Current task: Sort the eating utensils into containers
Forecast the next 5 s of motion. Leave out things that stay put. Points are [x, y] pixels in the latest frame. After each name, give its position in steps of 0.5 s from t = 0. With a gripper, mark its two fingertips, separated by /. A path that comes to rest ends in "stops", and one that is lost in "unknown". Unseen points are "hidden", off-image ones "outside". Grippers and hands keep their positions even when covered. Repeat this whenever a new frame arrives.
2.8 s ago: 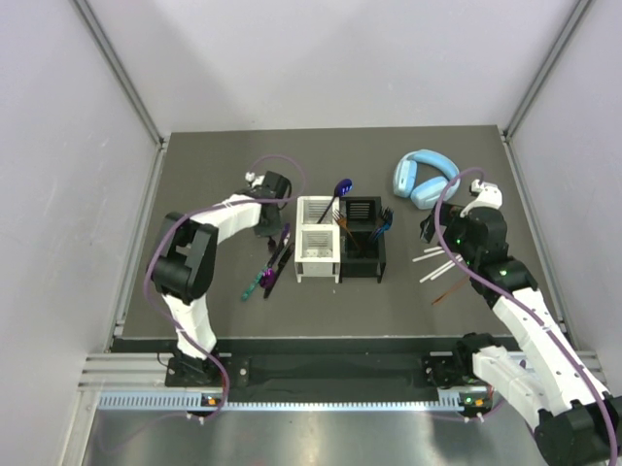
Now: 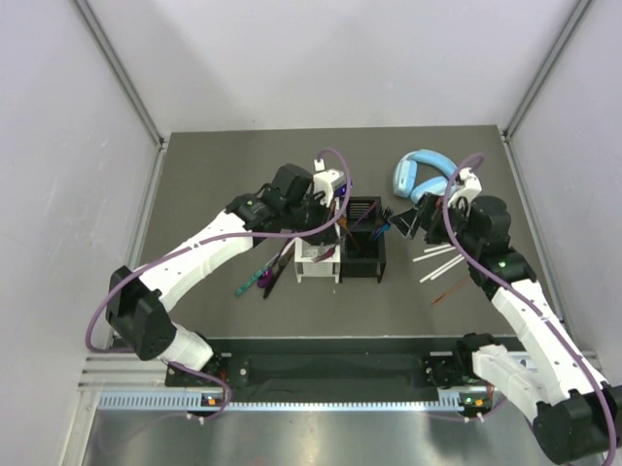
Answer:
purple fork: [346, 232] [353, 225] [360, 223] [369, 237] [381, 270] [390, 292] stops
left gripper: [337, 240]/[340, 236] [344, 235]/[347, 231] [348, 232]/[351, 228] [347, 232]/[350, 228] [337, 227]/[342, 223] [319, 226]/[325, 222] [284, 231]/[291, 229] [268, 239]/[276, 237] [263, 245]/[271, 242] [266, 249]/[275, 245] [269, 253]/[278, 248]
right gripper: [390, 219]/[408, 238] [370, 219]/[391, 237] [358, 220]/[380, 237] [364, 224]/[383, 239] [380, 229]/[397, 238] [393, 234]/[411, 239] [401, 240]/[422, 245] [407, 250]/[429, 252] [405, 257]/[430, 254] [394, 267]/[419, 260] [383, 277]/[407, 266]

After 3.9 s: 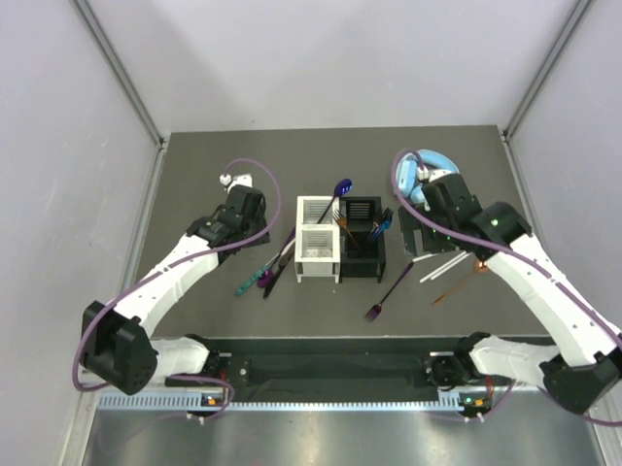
white utensil caddy: [318, 238] [318, 238] [318, 238] [318, 238] [317, 236] [311, 216] [309, 208] stops
black utensil caddy: [363, 238] [363, 238] [363, 238] [363, 238] [362, 236] [354, 216] [351, 208] stops
blue spoon: [334, 201] [334, 201] [334, 201] [334, 201] [334, 199] [327, 180] [325, 173] stops
copper fork: [346, 229] [346, 229] [346, 229] [346, 229] [345, 228] [338, 206] [336, 198] stops
blue fork: [378, 231] hidden hidden hidden hidden hidden hidden [363, 201] stops
black fork: [379, 225] hidden hidden hidden [378, 223] [370, 202] [367, 194] stops
left gripper: [262, 244]/[270, 242] [266, 248]/[274, 245] [269, 252]/[277, 247] [274, 256]/[282, 250] [278, 258]/[286, 252] [273, 255]/[282, 249] [268, 250]/[278, 246] [265, 245]/[275, 243] [266, 256]/[278, 254] [268, 262]/[281, 260] [270, 262]/[282, 260]
right gripper: [408, 254]/[432, 252] [397, 264]/[421, 258] [386, 274]/[410, 264] [377, 285]/[401, 271] [364, 289]/[387, 276] [352, 267]/[373, 256] [362, 243]/[383, 237] [379, 223]/[400, 219] [384, 232]/[406, 229] [387, 238]/[410, 236] [390, 239]/[413, 237]

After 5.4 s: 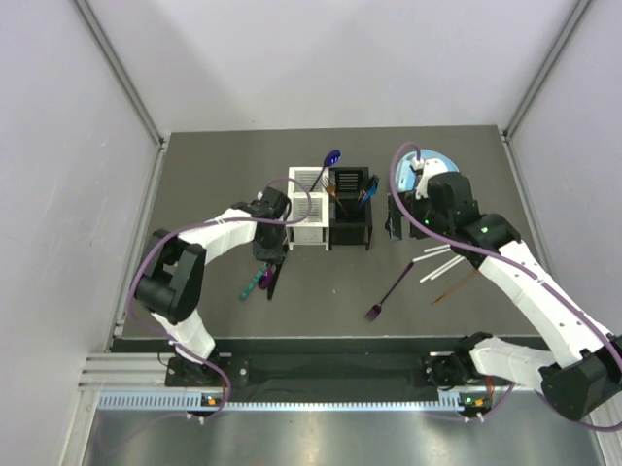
purple spoon: [276, 260] [274, 262] [272, 259] [269, 235] [280, 204] [296, 180] [308, 169] [314, 163] [324, 159] [337, 165] [332, 171]
left gripper: [271, 261]/[283, 260] [271, 261]/[279, 261] [270, 258]/[275, 257] [267, 238]/[272, 237] [277, 211]/[281, 208] [295, 186]/[297, 182] [307, 172]/[308, 169] [313, 165]/[313, 161] [323, 162]/[323, 158] [337, 168]/[336, 164] [334, 174]/[333, 170]
right gripper: [393, 240]/[416, 238] [394, 241]/[418, 239] [395, 243]/[419, 241] [394, 246]/[417, 244] [394, 247]/[416, 245] [394, 247]/[417, 245] [396, 248]/[418, 246] [397, 251]/[419, 249] [397, 254]/[419, 252] stops

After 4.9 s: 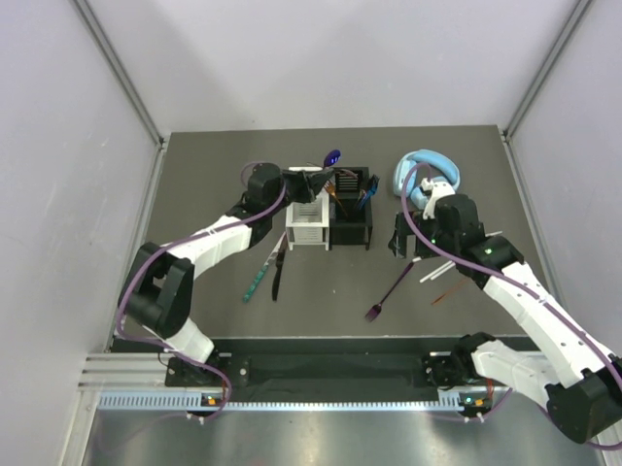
purple spoon: [332, 170] [329, 176] [328, 183] [325, 183] [322, 184] [322, 184] [323, 184] [323, 185] [324, 185] hidden hidden
blue fork: [364, 198] [364, 198] [364, 198] [367, 204] [369, 209] [369, 210] [369, 212] stops
black fork: [365, 193] [365, 193] [365, 193] [368, 199] [369, 204] [369, 206] [369, 207] [369, 208] stops
left gripper: [334, 173]/[333, 169] [332, 179]/[331, 175] [330, 186]/[329, 182] [322, 180]/[321, 176] [314, 177]/[313, 173] [305, 184]/[304, 180] [295, 191]/[295, 187] [286, 199]/[286, 195] [277, 206]/[277, 202] [272, 210]/[273, 206] [270, 212]/[271, 209]
right gripper: [398, 258]/[420, 256] [399, 259]/[422, 258] [400, 261]/[423, 260] [400, 262]/[423, 261] [397, 258]/[419, 257] [385, 245]/[406, 245] [373, 231]/[394, 233] [360, 218]/[381, 220] [348, 205]/[369, 208] [339, 199]/[360, 204] [332, 195]/[353, 204]

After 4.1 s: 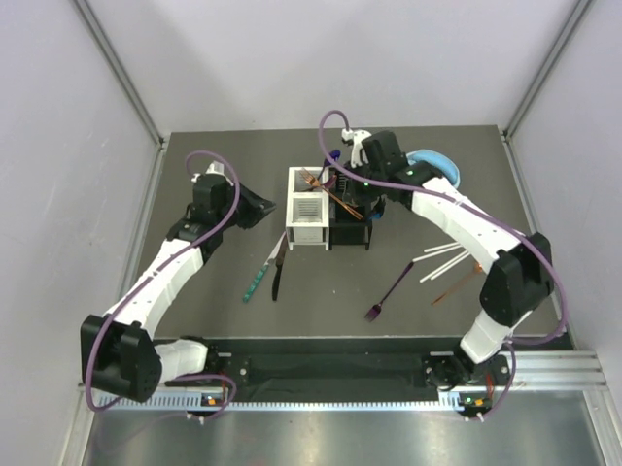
left gripper: [274, 208]/[275, 204] [271, 210]/[273, 207] [269, 213]/[270, 209] [266, 216]/[268, 212] [264, 219]/[265, 215] [261, 221]/[263, 218] [259, 224]/[260, 220] [257, 225]/[259, 221] [257, 225]/[259, 221] [258, 227]/[259, 223] [260, 230]/[261, 226]
right gripper: [345, 201]/[365, 205] [337, 198]/[358, 204] [330, 194]/[351, 203] [322, 191]/[343, 203] [315, 188]/[336, 202] [307, 184]/[328, 201] [299, 181]/[321, 200] [294, 183]/[316, 202] [290, 188]/[313, 207] stops

